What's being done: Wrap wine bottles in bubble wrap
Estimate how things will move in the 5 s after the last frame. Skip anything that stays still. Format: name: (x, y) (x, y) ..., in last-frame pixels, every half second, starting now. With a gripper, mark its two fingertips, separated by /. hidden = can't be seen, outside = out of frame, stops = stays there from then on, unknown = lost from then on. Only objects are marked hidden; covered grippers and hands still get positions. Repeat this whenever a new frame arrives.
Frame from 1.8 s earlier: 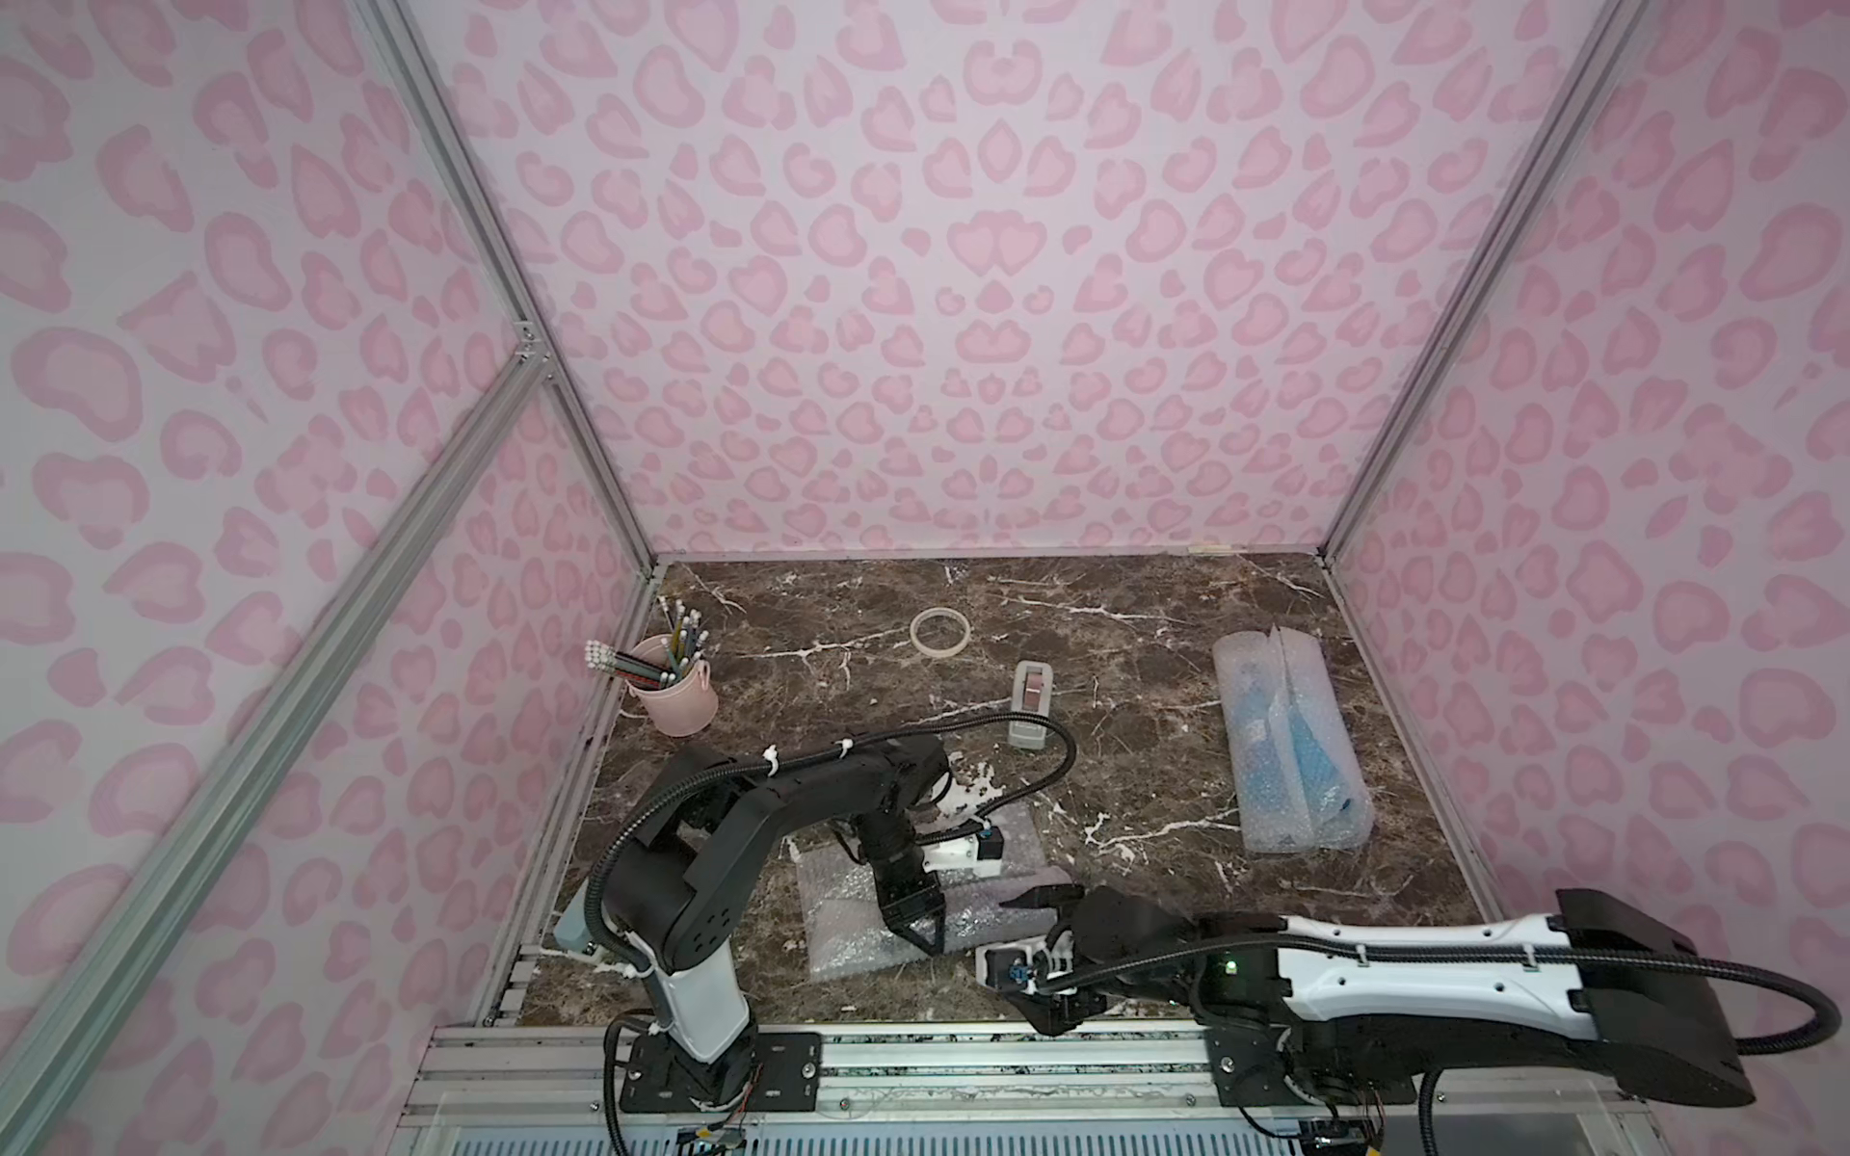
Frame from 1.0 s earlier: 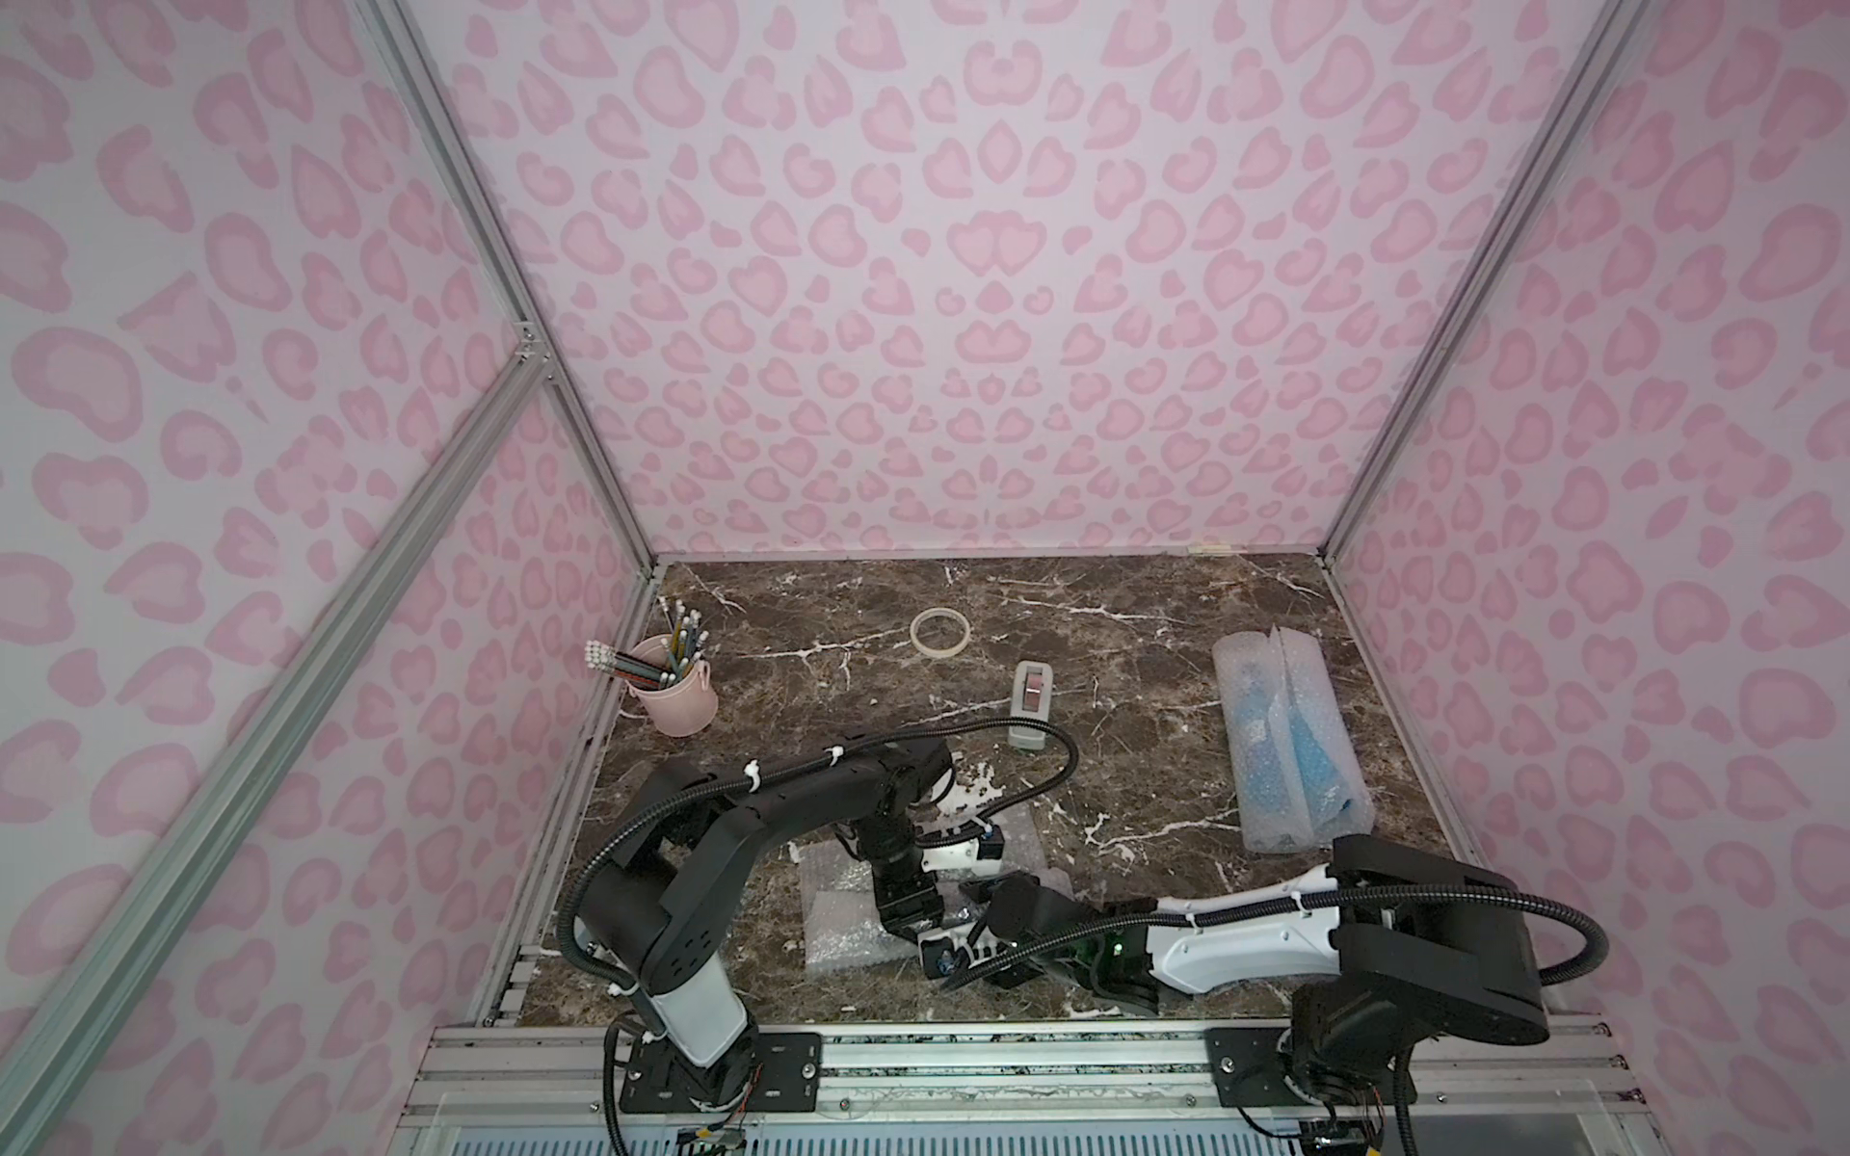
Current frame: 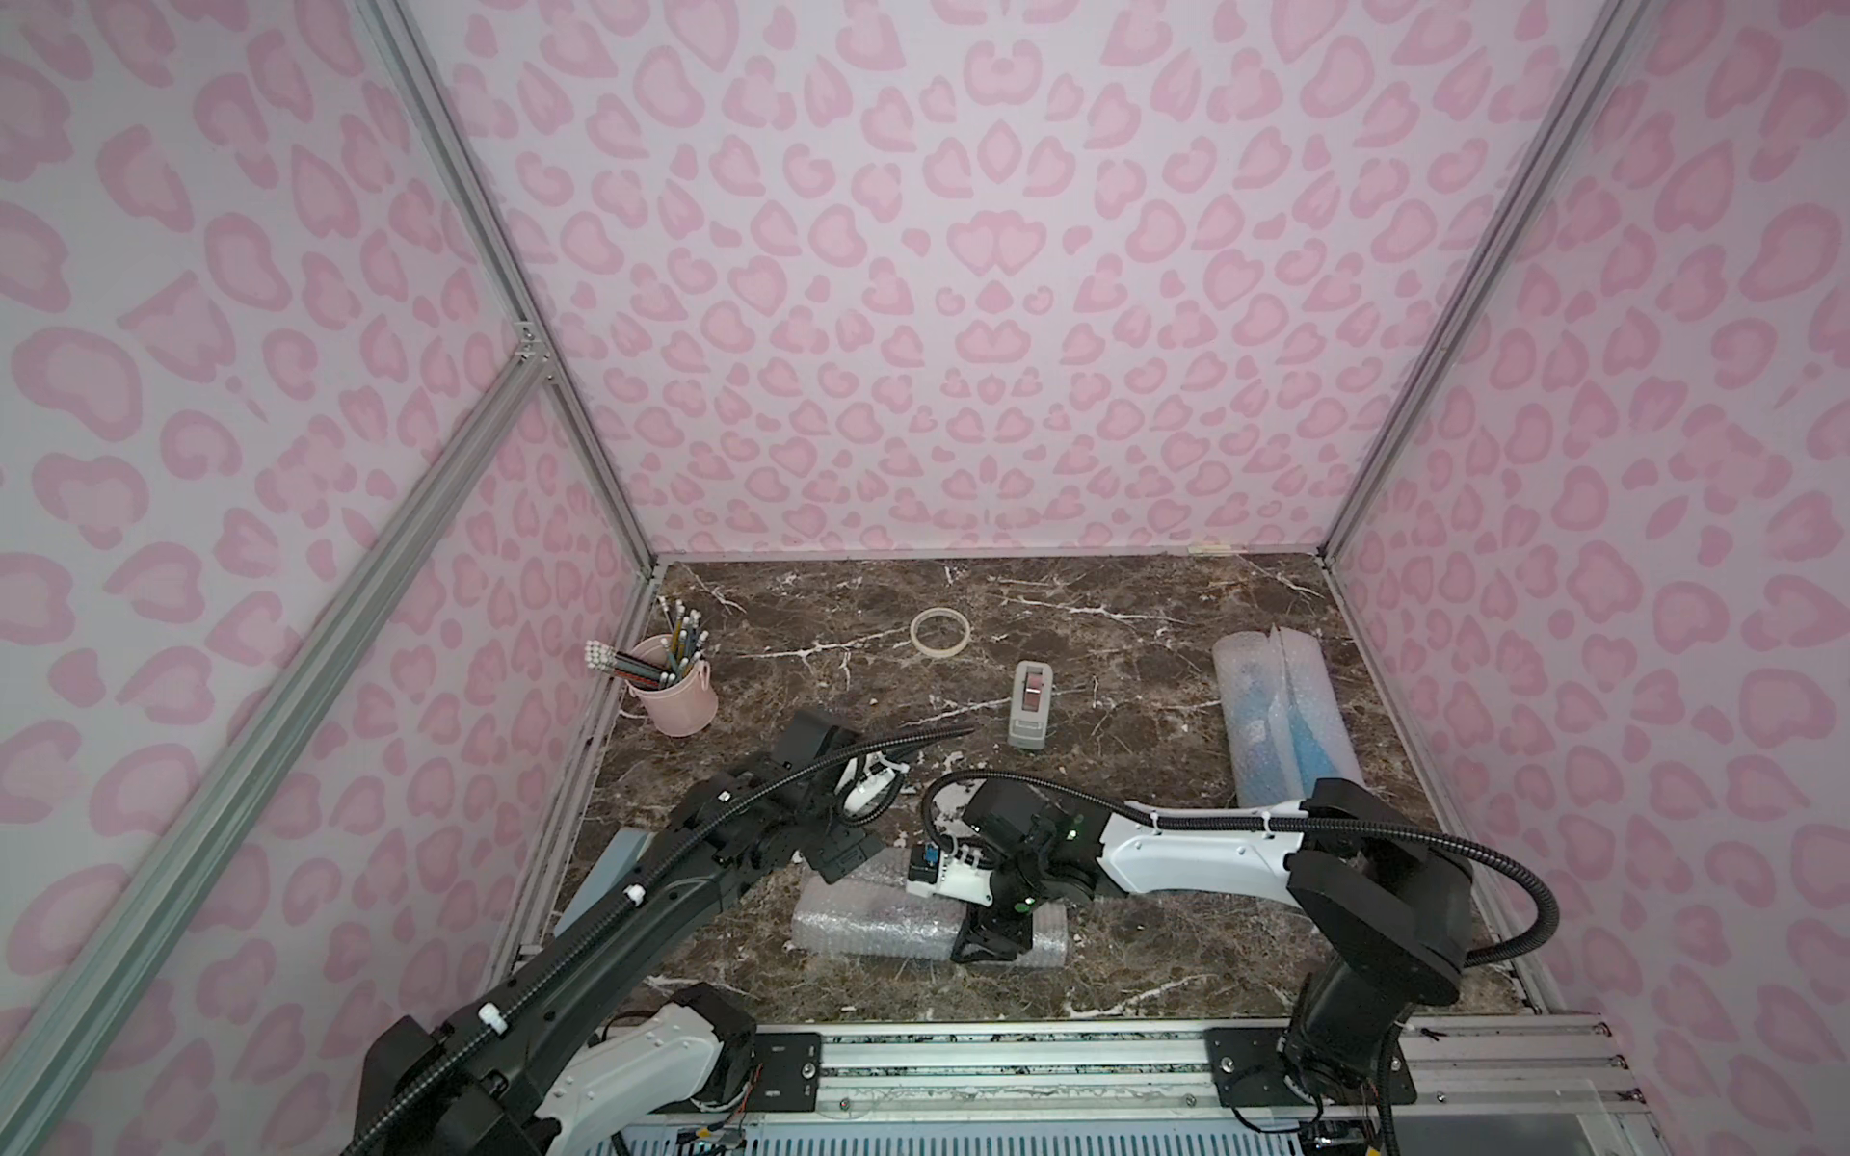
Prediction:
bubble-wrapped pink bottle: (925, 916) (914, 894) (911, 881) stops
robot's left gripper: (822, 767)/(864, 835) (838, 791)/(875, 863) (866, 822)/(888, 895) (849, 745)/(895, 807) (930, 720)/(979, 736) (1004, 708)/(1036, 707) (1019, 717)/(1042, 713) (1025, 701)/(1046, 697) (1033, 712)/(1053, 707) stops
robot's right gripper: (955, 957)/(959, 918) (925, 916)/(937, 894) (927, 893)/(947, 862) (964, 826)/(988, 795) (1057, 712)/(1098, 707) (1050, 696)/(1079, 700) (1044, 709)/(1065, 712) stops

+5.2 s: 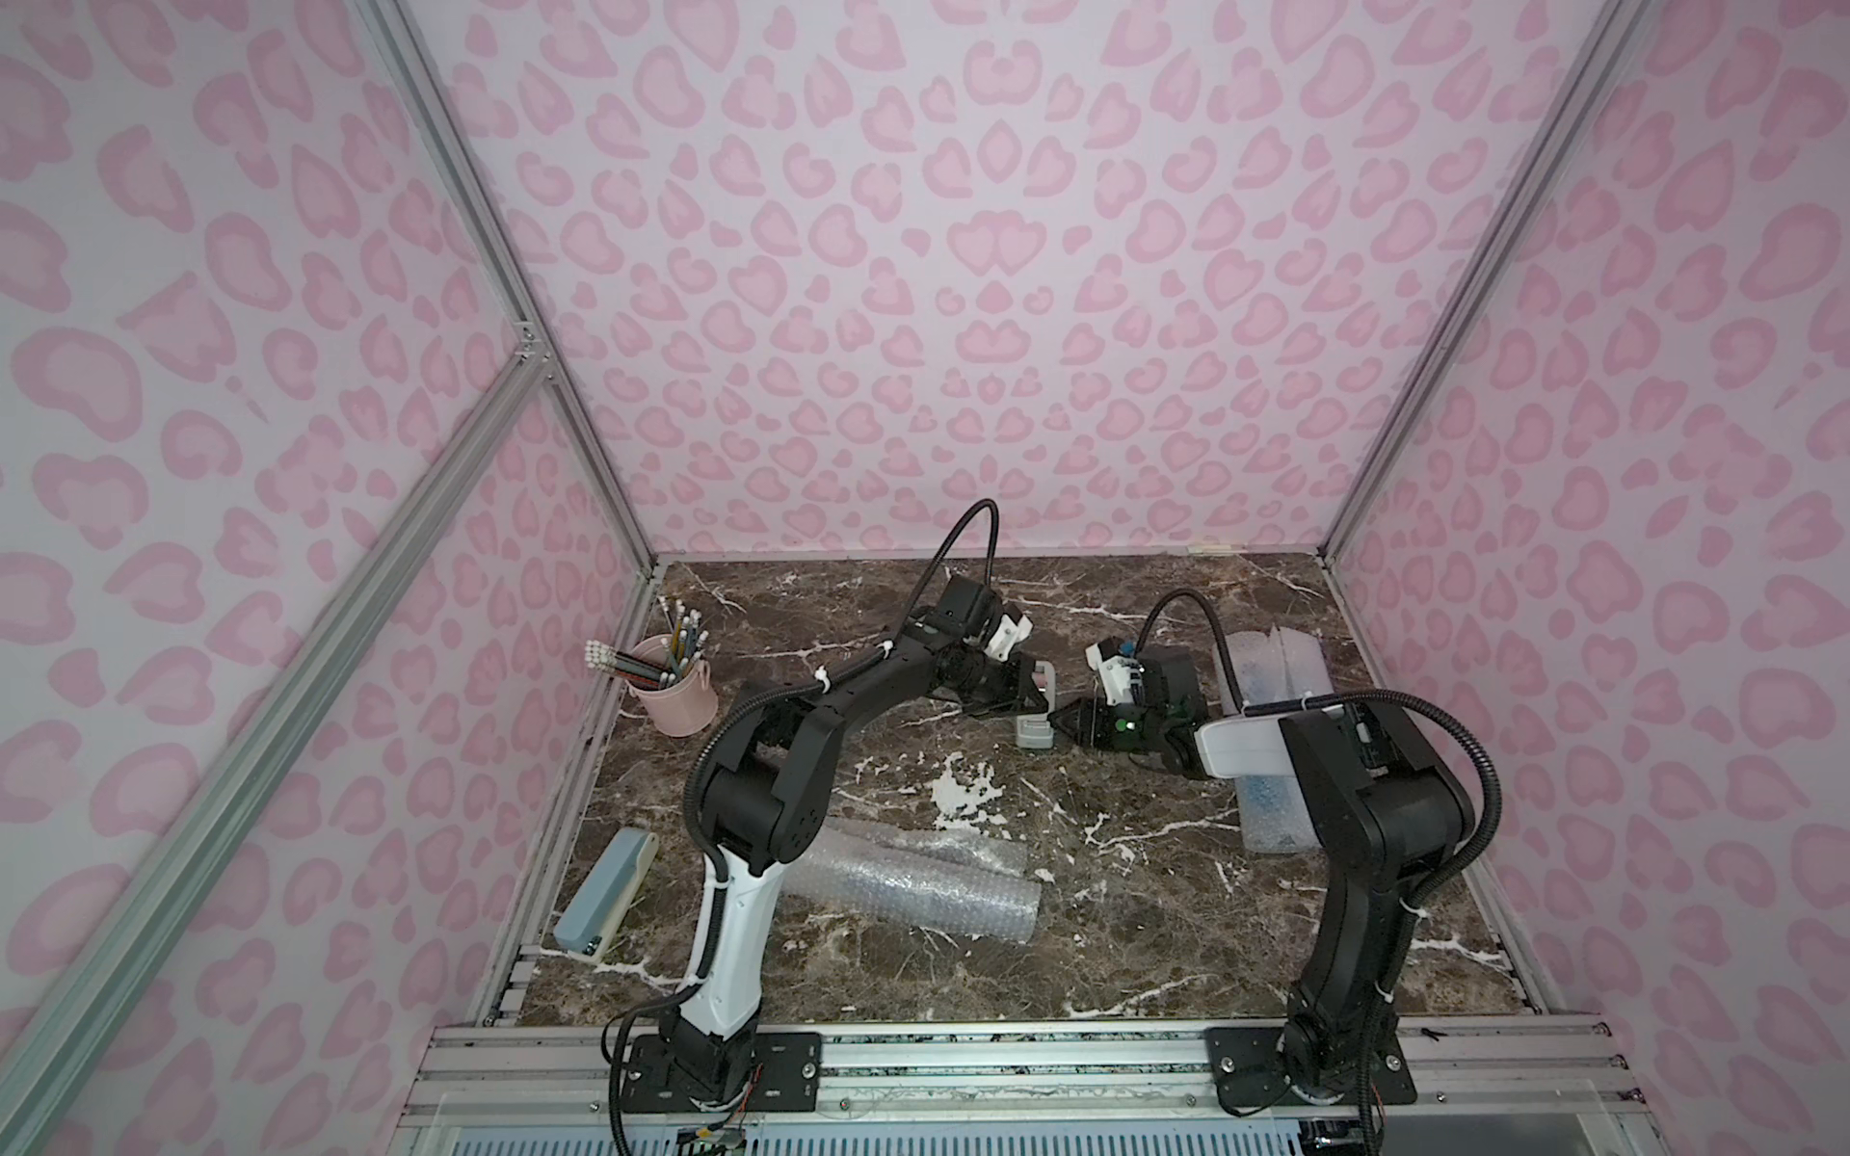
robot's left gripper: (1048, 708)/(1049, 708) (1032, 724)/(1044, 722) (1026, 714)/(1043, 711) (1037, 714)/(1053, 710) (1038, 714)/(1046, 712) (1040, 710)/(1041, 709) (1038, 727)/(1039, 727) (1031, 748)/(1032, 748) (1023, 771)/(1024, 770) (972, 738)/(973, 738) (878, 763)/(878, 763)
robot's right gripper: (1050, 721)/(1062, 723) (1049, 722)/(1062, 724) (1049, 721)/(1061, 723) (1048, 721)/(1061, 723) (1048, 721)/(1060, 723) (1046, 721)/(1056, 723) (1044, 721)/(1054, 722) (1043, 720)/(1053, 722) (1041, 717)/(1051, 718) (1026, 719)/(1059, 707) (933, 837)/(958, 804)

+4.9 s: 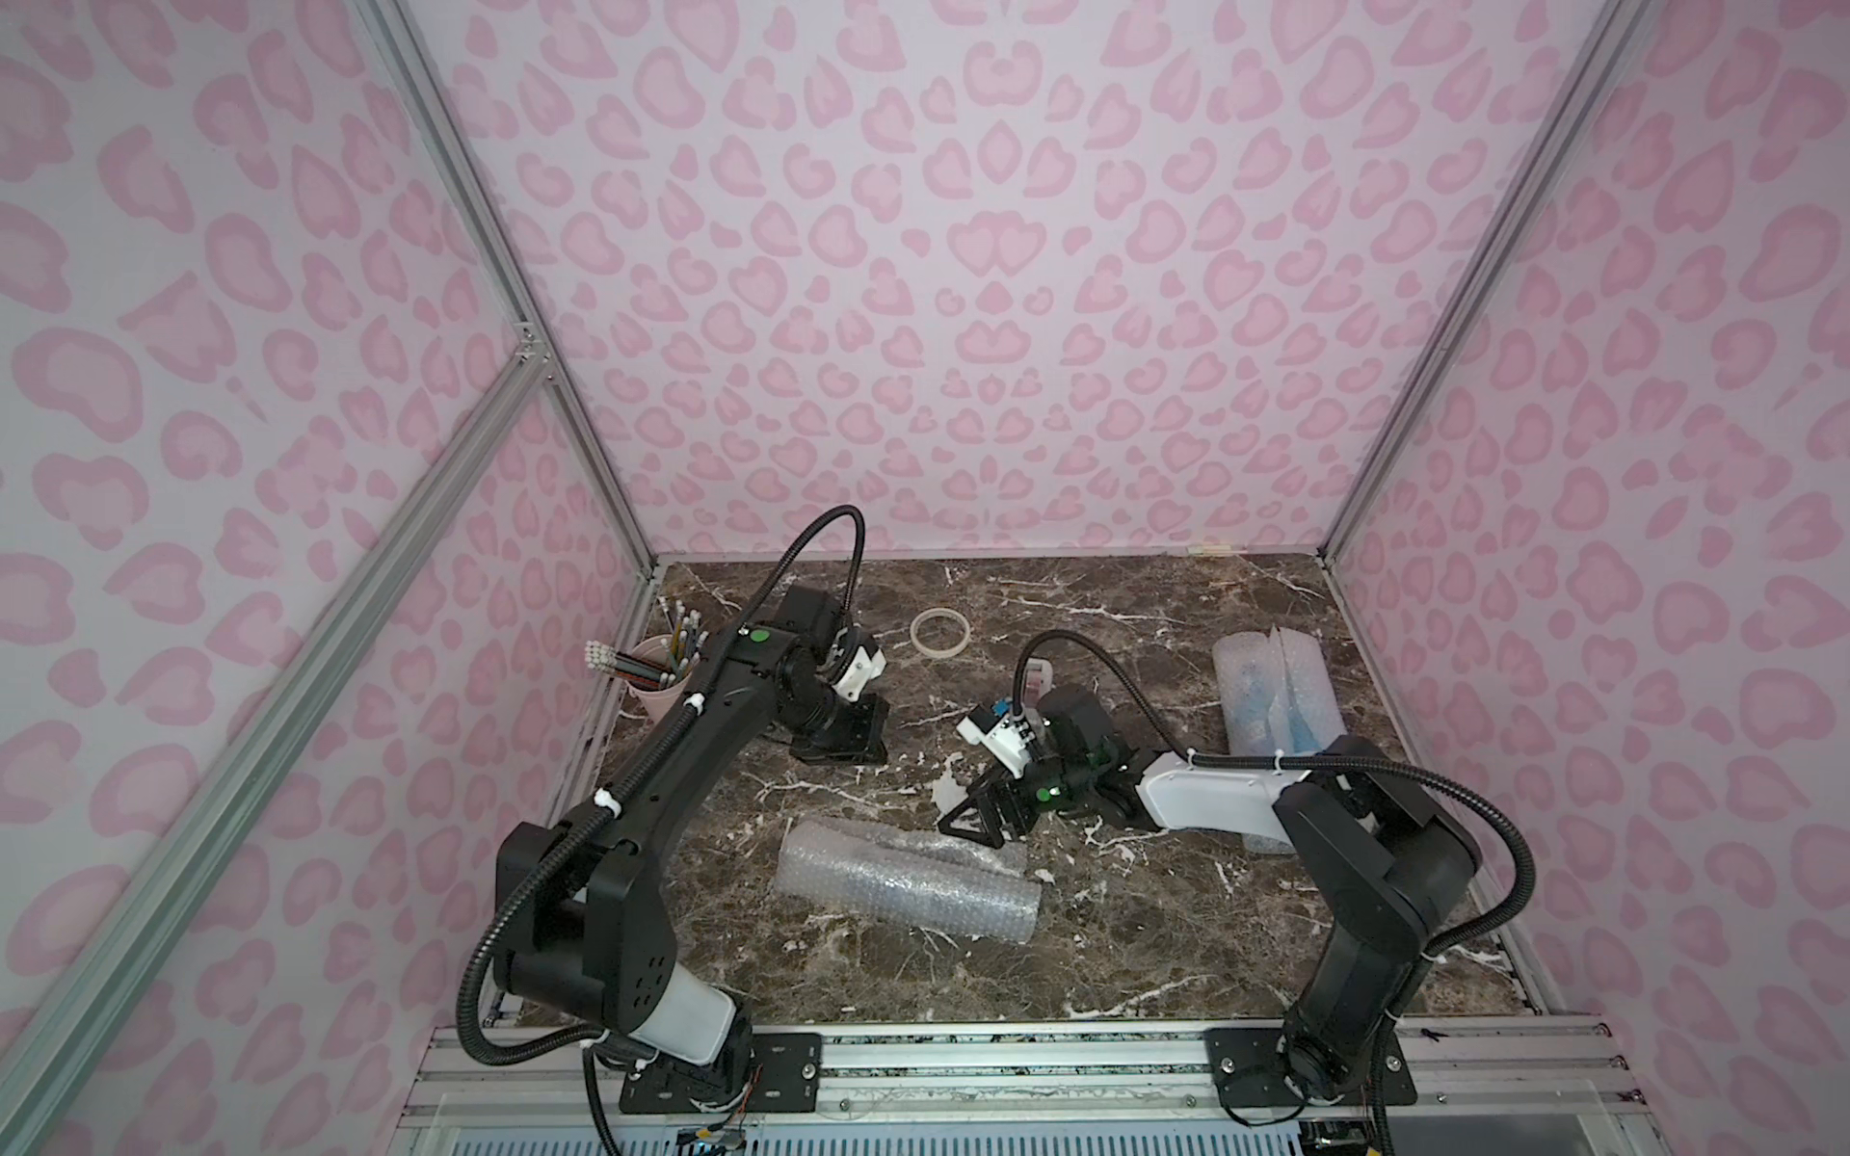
bubble-wrapped pink bottle: (911, 879) (908, 881) (908, 886) (902, 895) (897, 908) (896, 919) stops
robot's left gripper: (886, 758)/(886, 758) (863, 777)/(864, 777) (861, 778)/(862, 778) (856, 783)/(857, 783) (862, 804)/(863, 804) (877, 864)/(878, 864) (881, 889)/(881, 889) (876, 907)/(877, 907) stops
robot's right gripper: (942, 824)/(968, 791) (918, 881)/(930, 847) (917, 894)/(926, 852) (913, 922)/(919, 877) (907, 933)/(911, 898) (908, 932)/(912, 901) (909, 934)/(912, 903) (908, 933)/(911, 902) (917, 908)/(925, 860) (876, 880)/(888, 859) (874, 894)/(884, 879)

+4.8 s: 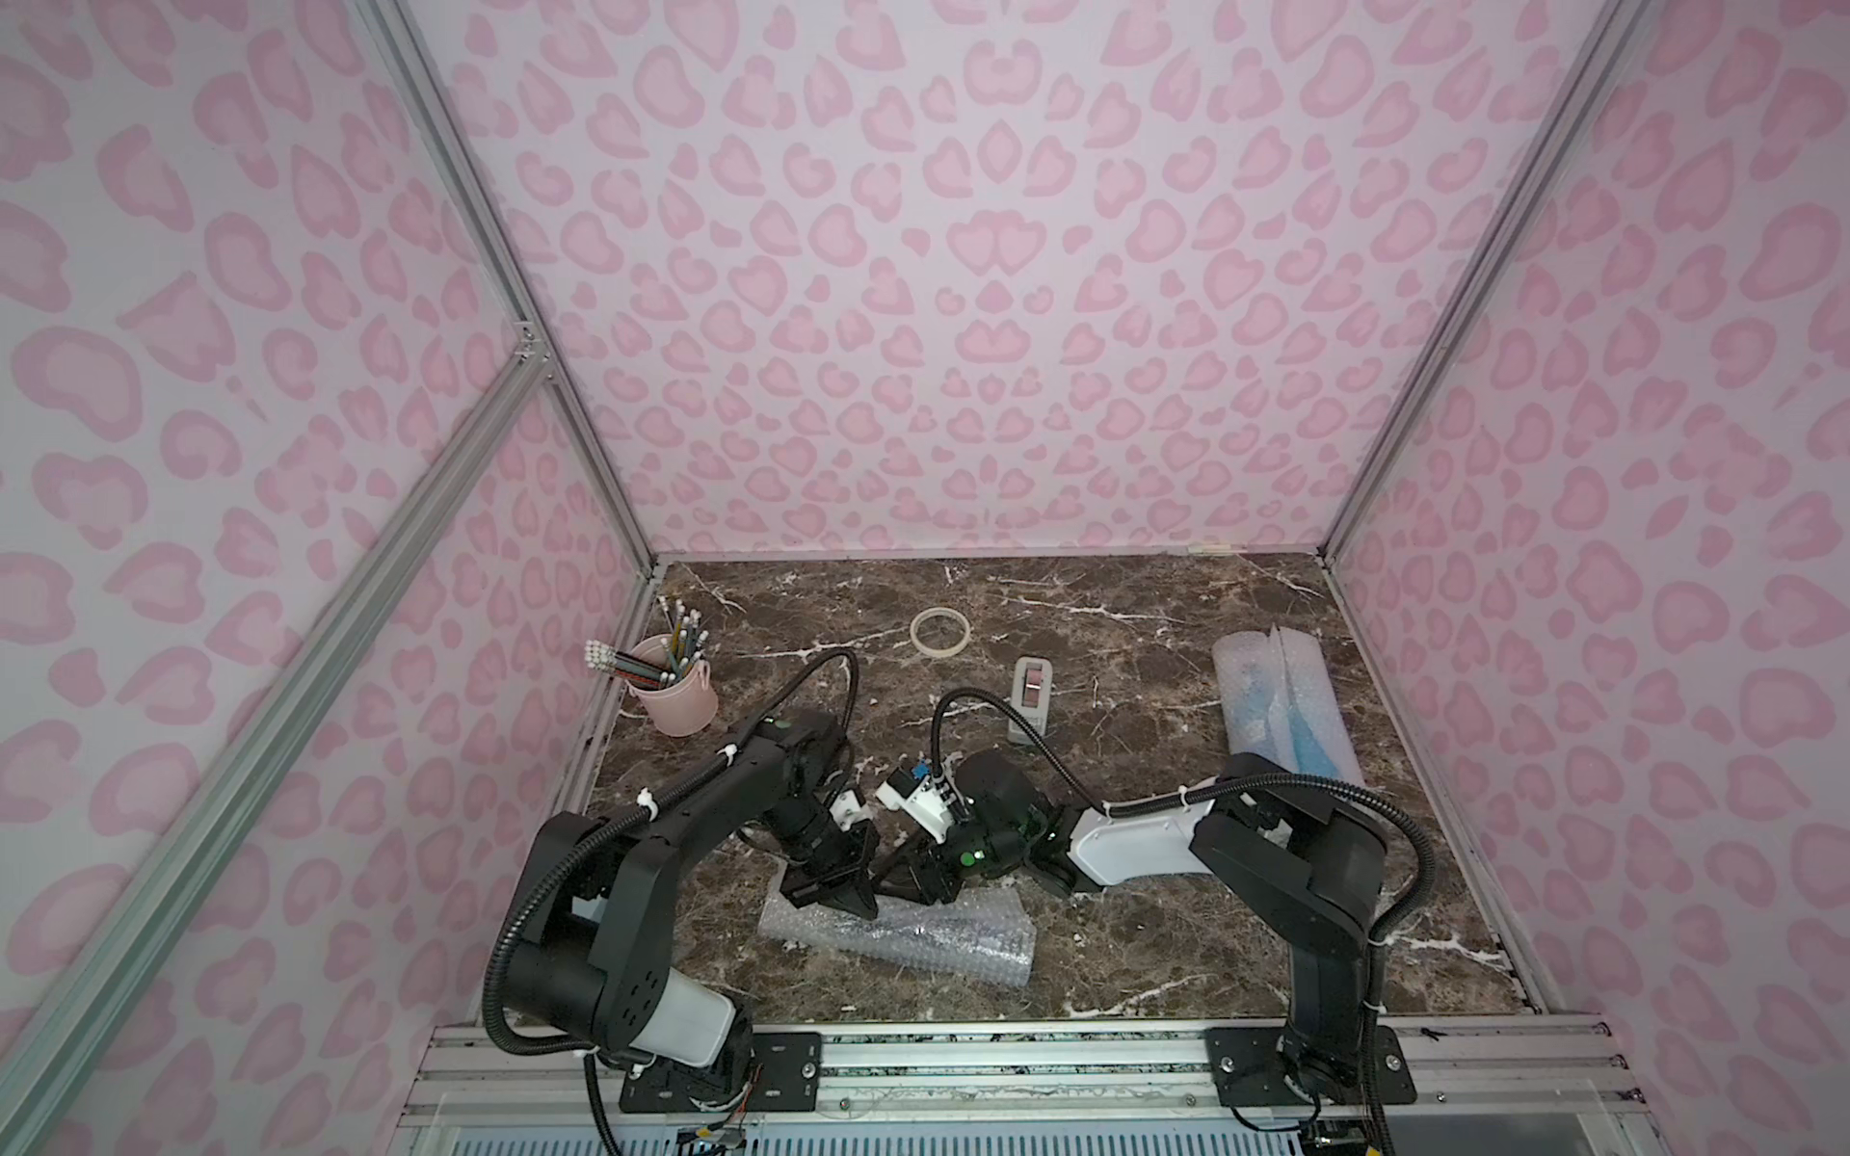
robot's left gripper: (873, 915)/(874, 915) (871, 918)/(873, 917) (851, 913)/(868, 908) (846, 895)/(862, 891) (863, 898)/(871, 896) (865, 936)/(868, 935) (867, 951)/(868, 950) (859, 970)/(860, 970) (853, 956)/(854, 955) (850, 939)/(851, 938) (826, 898)/(837, 895)
robot's right gripper: (870, 886)/(881, 870) (872, 897)/(883, 881) (869, 897)/(879, 881) (880, 909)/(891, 893) (871, 917)/(881, 898) (871, 926)/(881, 904) (870, 932)/(879, 909) stops

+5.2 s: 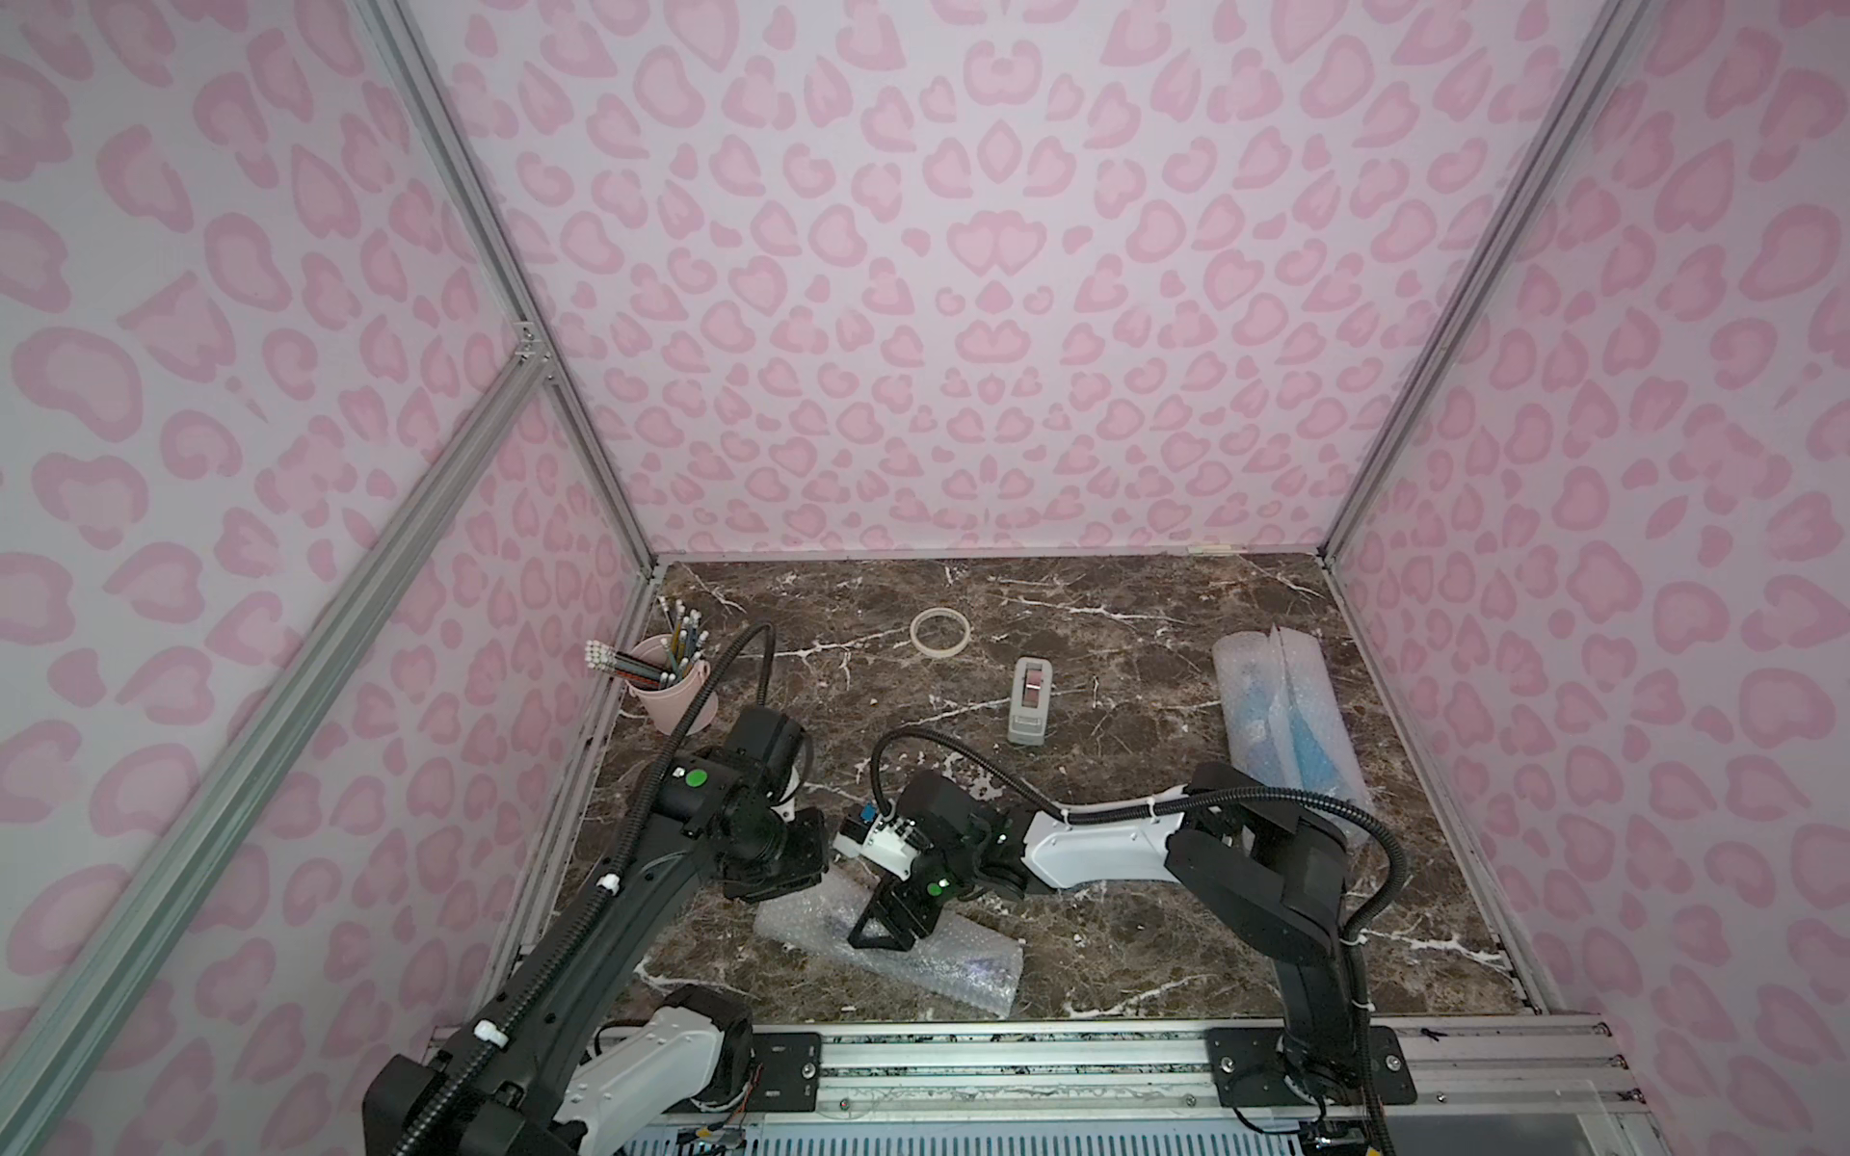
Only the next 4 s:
bubble-wrapped pink bottle: (890, 939) (884, 933) (993, 873) (1191, 751) (1229, 728) stops
robot's left gripper: (808, 881)/(820, 877) (787, 857)/(802, 853) (827, 795)/(842, 791) (897, 746)/(927, 743) (867, 696)/(919, 702) (756, 715)/(825, 719) (741, 706)/(809, 710) stops
robot's right gripper: (855, 941)/(874, 905) (852, 947)/(866, 916) (939, 882)/(959, 858) (1152, 728)/(1186, 726) (1209, 697)/(1270, 702) (1241, 699)/(1317, 713) stops

